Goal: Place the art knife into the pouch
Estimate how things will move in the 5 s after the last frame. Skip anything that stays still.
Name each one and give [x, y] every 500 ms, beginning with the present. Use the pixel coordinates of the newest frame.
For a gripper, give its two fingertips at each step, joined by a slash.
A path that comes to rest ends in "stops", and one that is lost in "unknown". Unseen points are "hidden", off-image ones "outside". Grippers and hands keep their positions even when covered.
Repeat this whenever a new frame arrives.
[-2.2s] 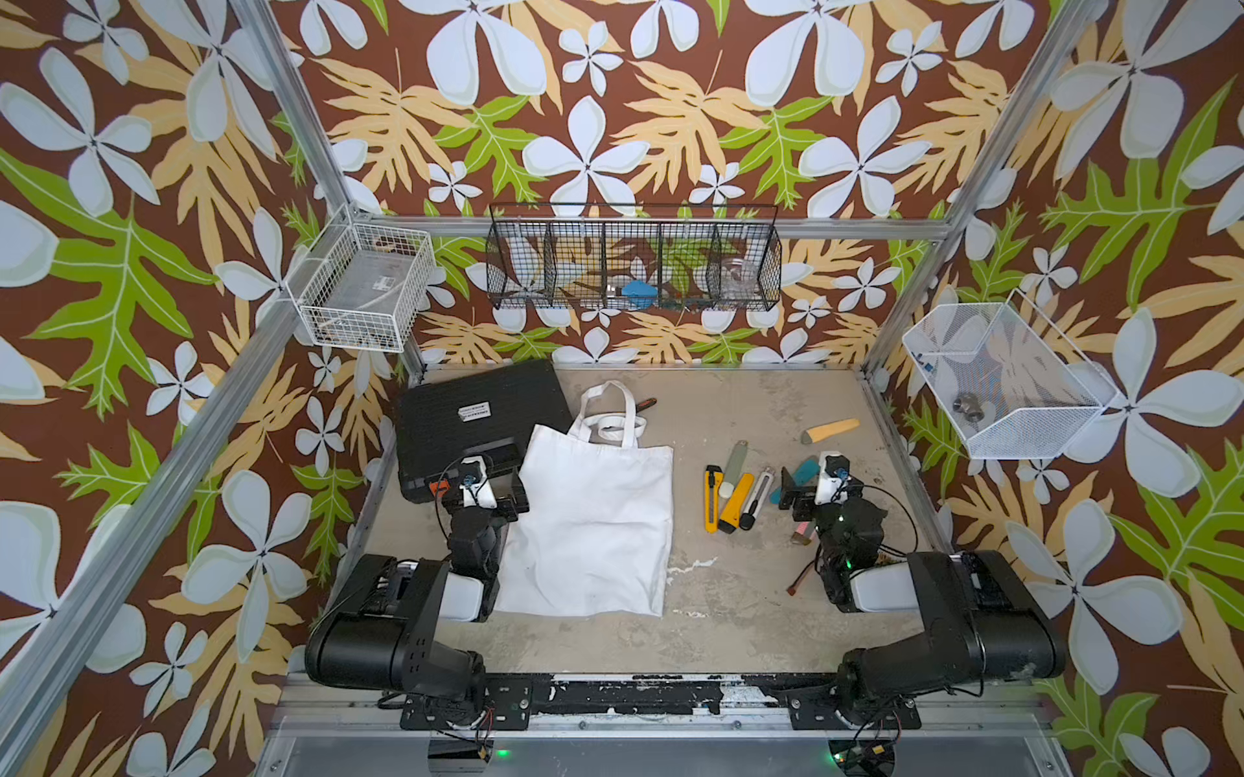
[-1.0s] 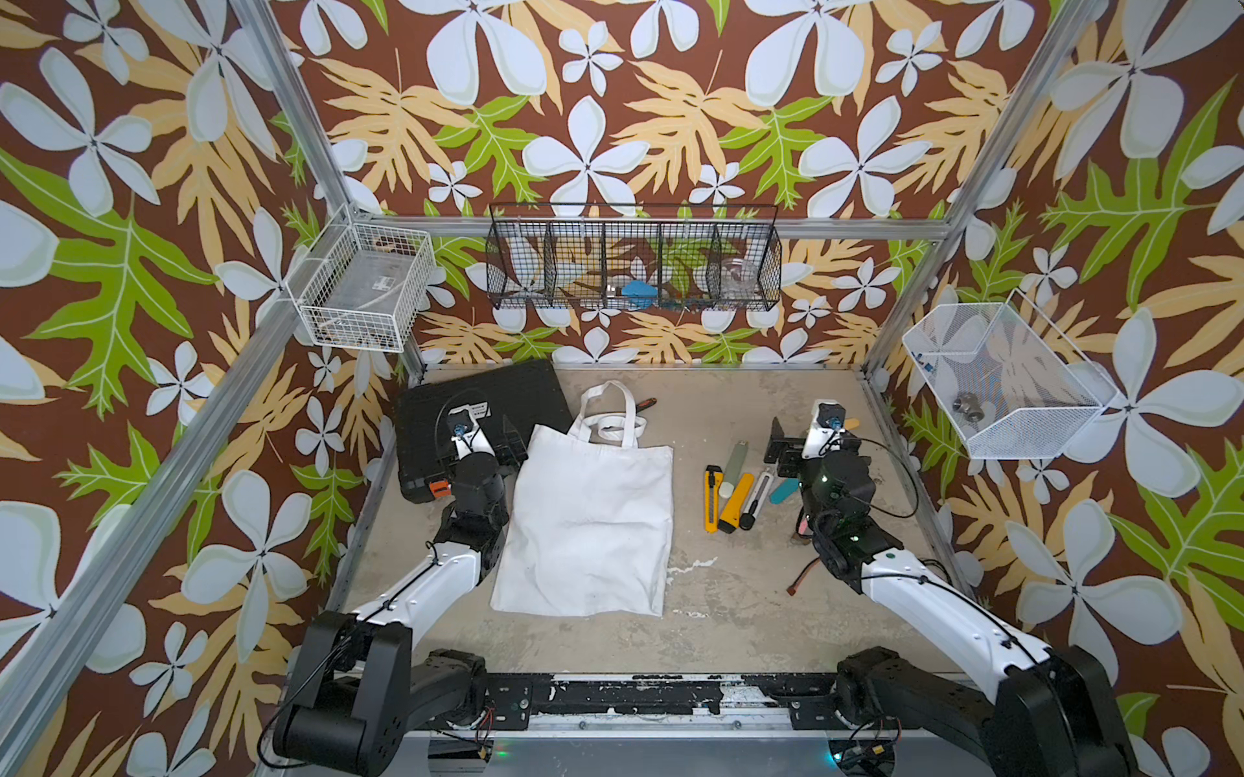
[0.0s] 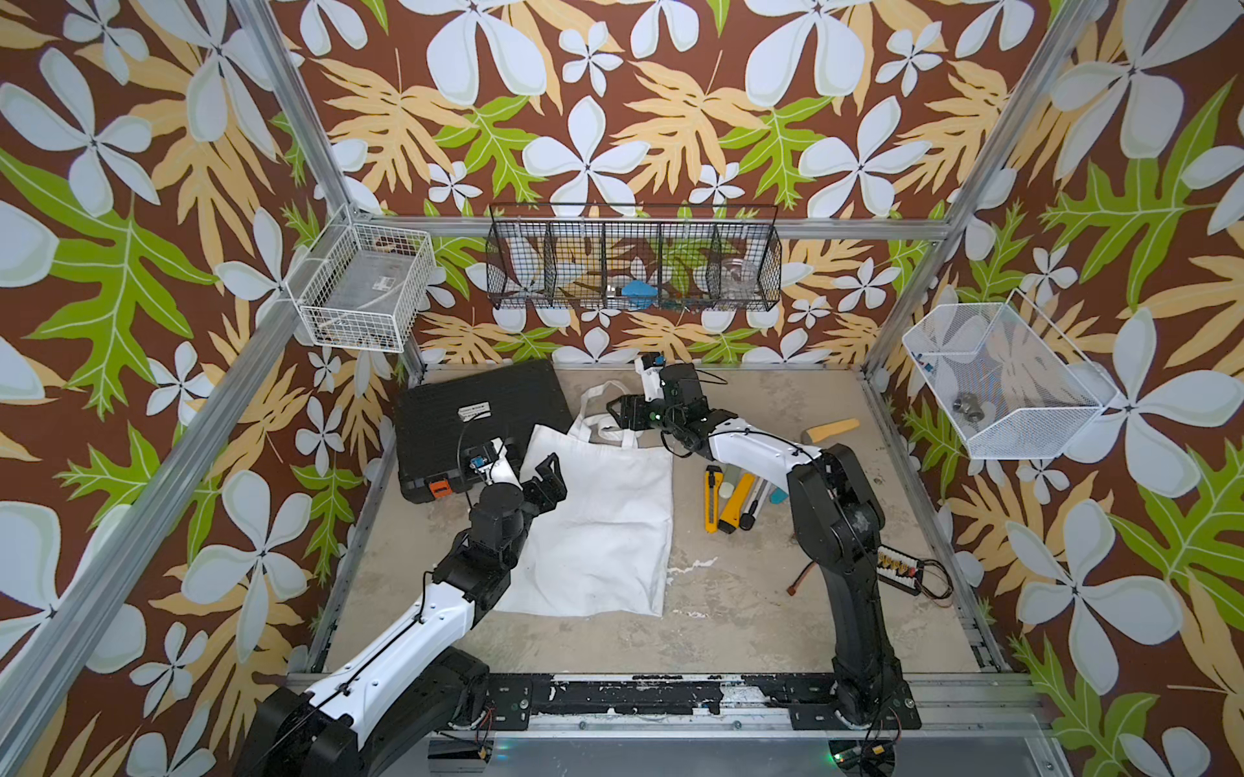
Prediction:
white cloth tote pouch: [587, 517] [587, 517] [590, 517] [593, 528] [594, 575] [591, 585] [593, 585] [607, 543] [629, 496] stops
robot's left gripper: [519, 471]/[556, 457] [529, 479]/[566, 466] [532, 479]/[568, 467] [533, 443]/[570, 429] [544, 419]/[586, 408] [582, 453]/[628, 457] [603, 477]/[646, 486] [635, 458]/[639, 458] [648, 406]/[650, 406] [634, 423]/[636, 424] [624, 417]/[626, 418]
robot's right gripper: [608, 406]/[632, 404] [616, 392]/[639, 390] [633, 399]/[634, 399] [646, 413]/[647, 413] [637, 600]/[637, 599] [642, 606]/[642, 605] [650, 605]/[650, 604] [658, 598]/[658, 597] [687, 545]/[725, 519] [701, 483]/[745, 475] [692, 531]/[729, 521]

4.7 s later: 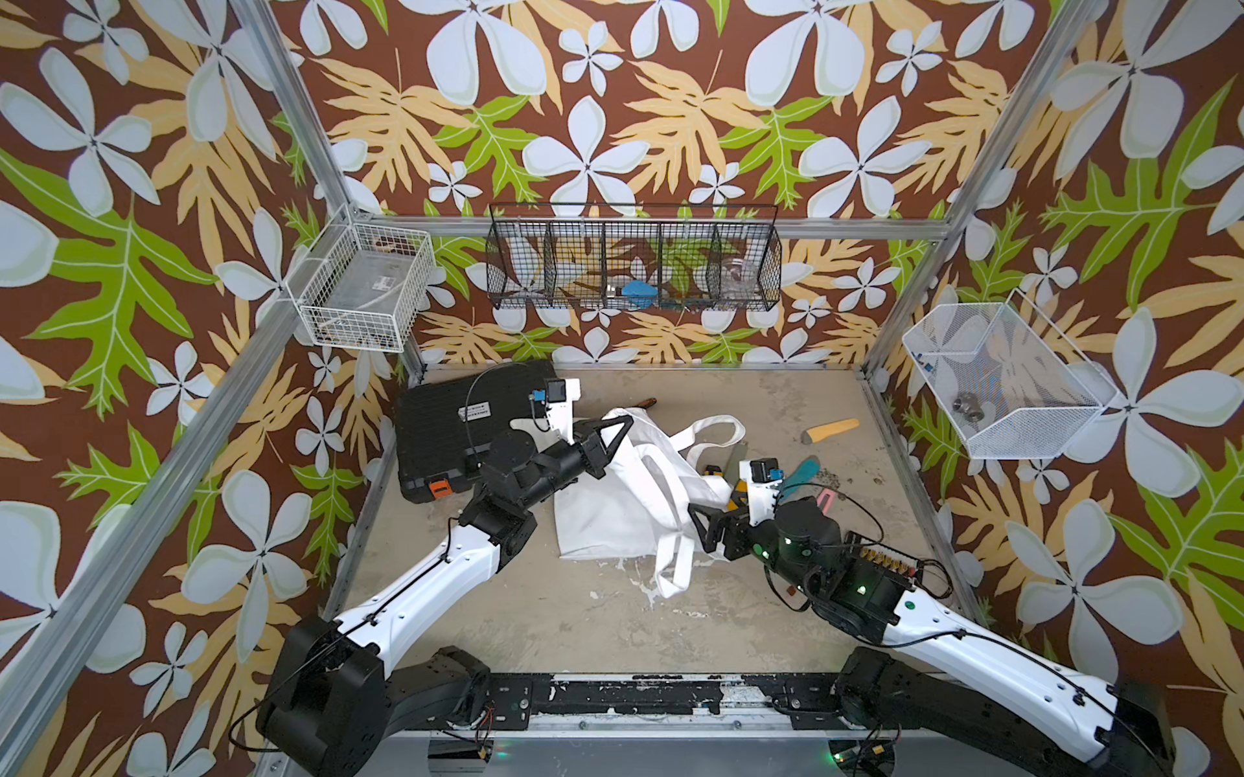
white cloth tote pouch: [634, 495] [626, 494] [642, 482] [661, 478] [676, 481] [681, 479] [685, 478] [686, 478] [685, 479] [674, 487] [663, 491]
robot's left gripper: [629, 418]/[631, 419] [620, 415]/[622, 415] [610, 415]/[611, 416] [604, 410]/[624, 410] [607, 445]/[629, 449] [633, 473]/[657, 484] [629, 493]/[659, 508] [655, 498]/[683, 516] [668, 489]/[679, 496] [645, 457]/[648, 459] [620, 474]/[622, 474]
robot's right gripper: [690, 507]/[730, 496] [689, 539]/[719, 531] [696, 489]/[697, 489] [716, 459]/[717, 458] [700, 414]/[701, 414] [693, 414]/[694, 414] [698, 411]/[699, 411] [699, 413]/[700, 412] [703, 417]/[704, 417] [715, 418]/[716, 418] [687, 429]/[693, 427]

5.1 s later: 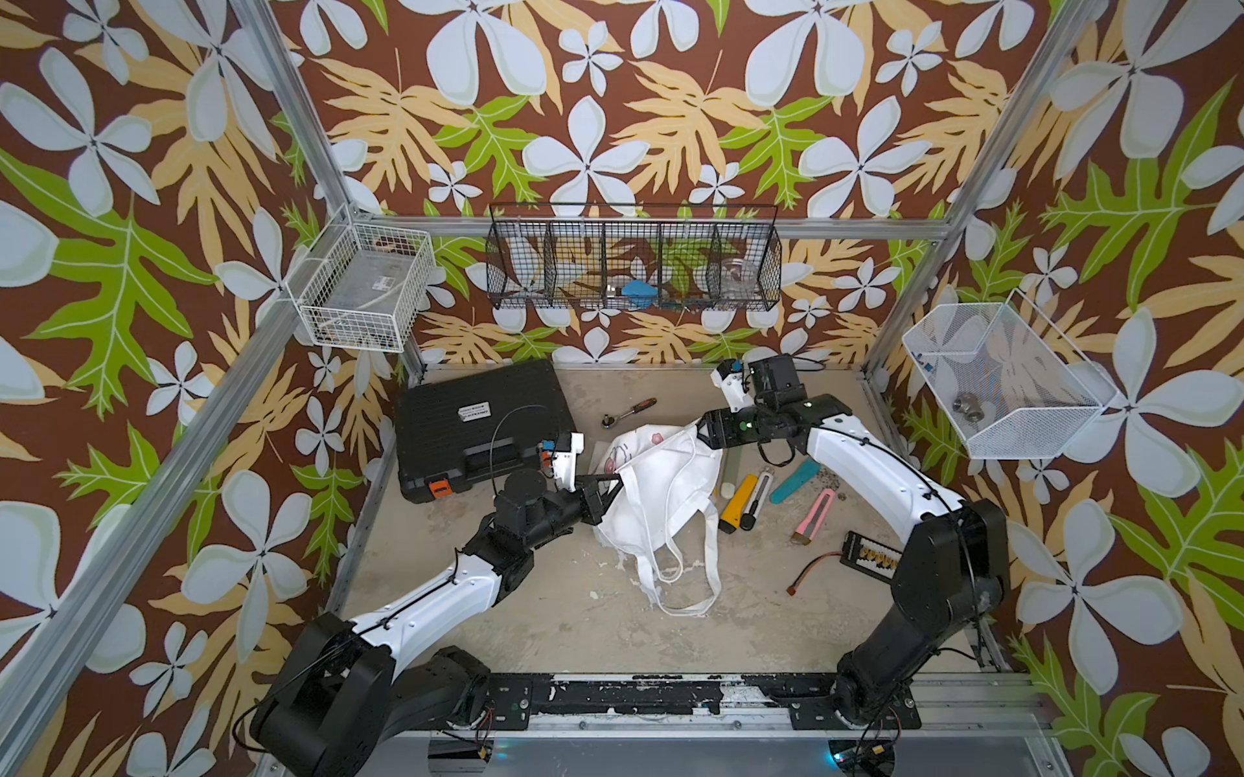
robot's right gripper: [693, 432]/[719, 427] [696, 465]/[734, 453] [679, 553]/[701, 554] [671, 556]/[686, 565] [675, 540]/[673, 550] [654, 555]/[651, 559] [641, 505]/[641, 504] [612, 389]/[613, 389] [622, 378]/[623, 378] [648, 438]/[656, 437] [695, 406]/[738, 402]

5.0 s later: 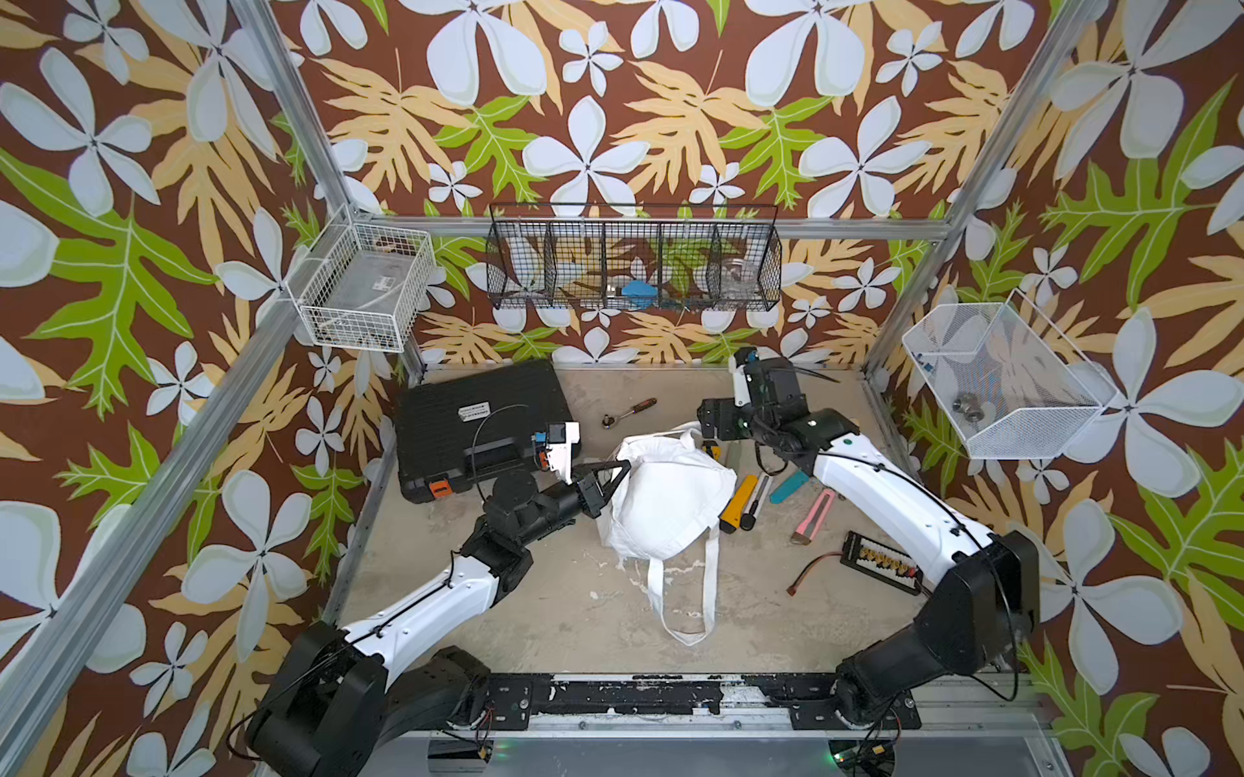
white cloth tote pouch: [669, 501] [674, 490] [665, 484] [636, 488] [634, 488] [634, 488] [634, 488] [634, 488] [634, 489] [636, 486] [625, 473]
grey-green art knife: [733, 468] [733, 468] [733, 468] [733, 468] [733, 468] [733, 467] [736, 464] [720, 470] [678, 490] [645, 491] [638, 472]
wide orange knife with black end: [737, 503] [737, 503] [737, 503] [737, 503] [737, 503] [740, 505] [754, 510] stops
robot's right gripper: [700, 411]/[744, 408] [688, 366]/[729, 366] [704, 418]/[746, 421] [724, 462]/[748, 466] [728, 463]/[751, 466] [724, 464]/[743, 467] [727, 458]/[737, 459] [721, 461]/[731, 460] [664, 483]/[673, 481] [625, 475]/[632, 474] [613, 441]/[641, 438]

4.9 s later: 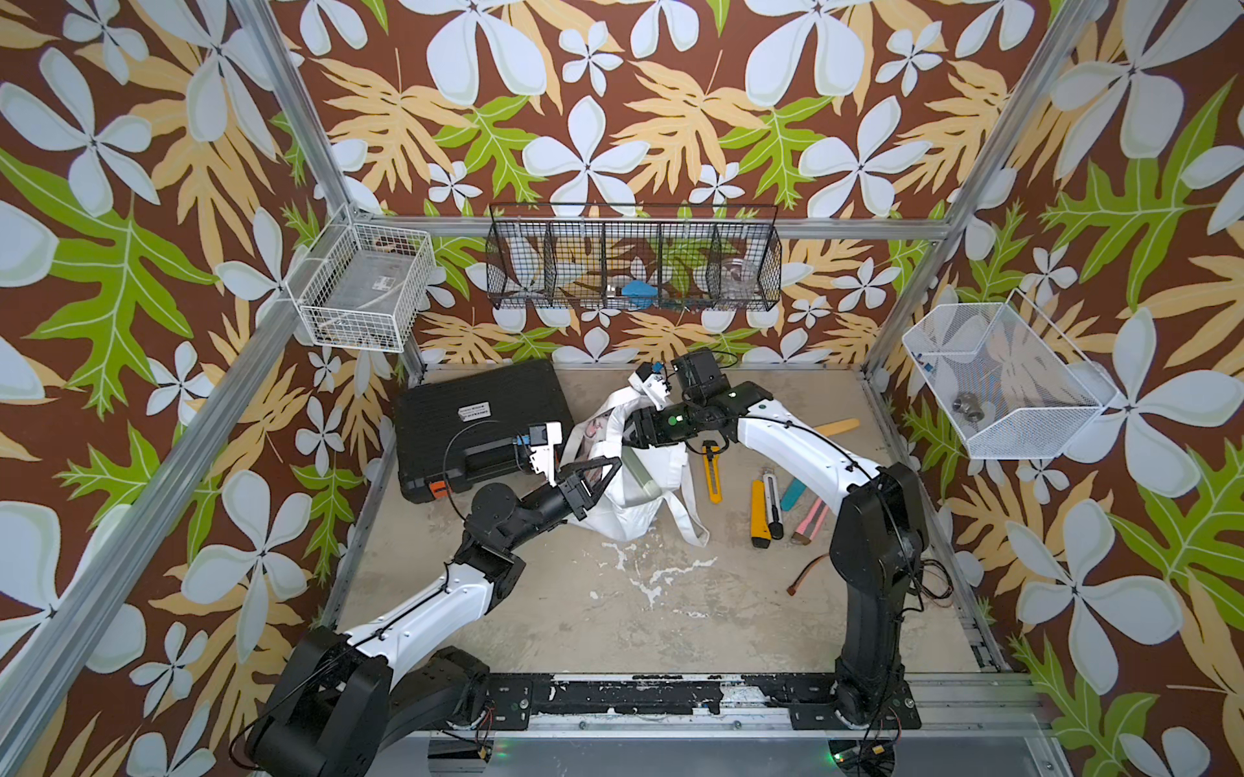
white cloth tote pouch: [628, 470] [614, 486] [609, 490] [605, 494] [606, 496] [606, 497] stops
slim yellow and black art knife: [711, 472] [711, 472] [711, 472] [711, 473] [710, 478] [709, 484] [668, 507] [628, 511] [655, 534] stops
robot's left gripper: [619, 461]/[620, 461] [614, 457]/[615, 458] [603, 462]/[605, 462] [603, 464]/[604, 464] [618, 467]/[619, 467] [621, 471]/[622, 471] [625, 474]/[626, 475] [624, 481]/[625, 482] [622, 476]/[623, 476] [620, 475]/[622, 476] [615, 488]/[617, 488]
robot's right gripper: [613, 441]/[631, 439] [650, 474]/[687, 465] [682, 469]/[715, 463] [693, 475]/[722, 470] [703, 477]/[714, 476] [704, 486]/[715, 483] [661, 512]/[670, 507] [616, 505]/[623, 502] [622, 487]/[647, 477] [650, 495]/[683, 485] [670, 516]/[694, 507]

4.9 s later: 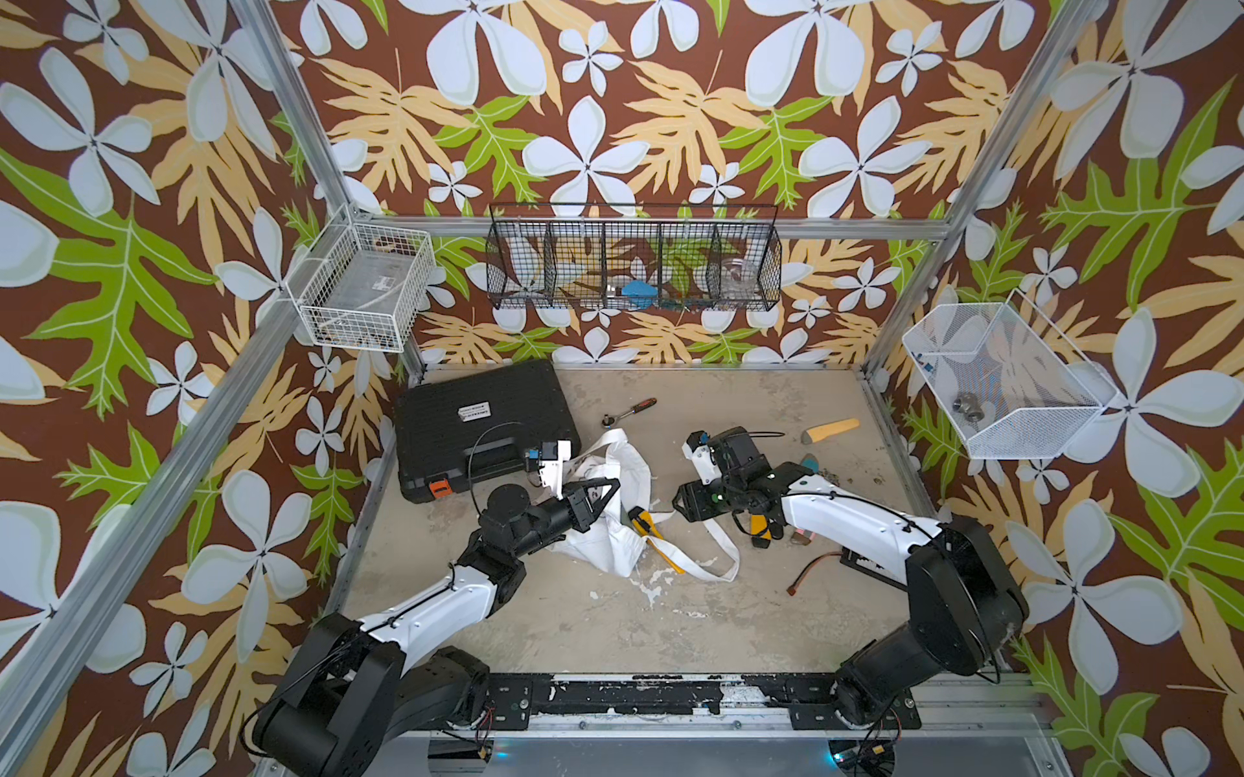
white cloth tote pouch: [604, 505] [604, 513] [604, 515] [603, 515] [601, 516] [601, 517] [601, 517] [599, 518] [606, 508] [618, 454] [618, 455]
slim yellow and black art knife: [657, 542] [655, 539] [660, 532] [645, 519] [621, 518] [618, 520] [618, 521] [615, 522] [617, 524] hidden hidden
robot's left gripper: [617, 483]/[618, 483] [611, 499]/[612, 499] [609, 500]/[610, 500] [609, 501]/[610, 501] [607, 500]/[608, 500] [605, 500]/[606, 500] [605, 502]/[606, 502] [604, 501]/[606, 501] [605, 494]/[606, 494] [609, 452]/[611, 452] [598, 393]/[600, 393]
robot's right gripper: [673, 506]/[698, 498] [663, 551]/[688, 536] [667, 550]/[677, 544] [657, 538]/[663, 533] [609, 522]/[615, 518] [621, 528]/[645, 512] [623, 507]/[646, 496] [628, 512]/[628, 512] [634, 494]/[634, 494] [644, 431]/[645, 430] [675, 384]/[675, 384]

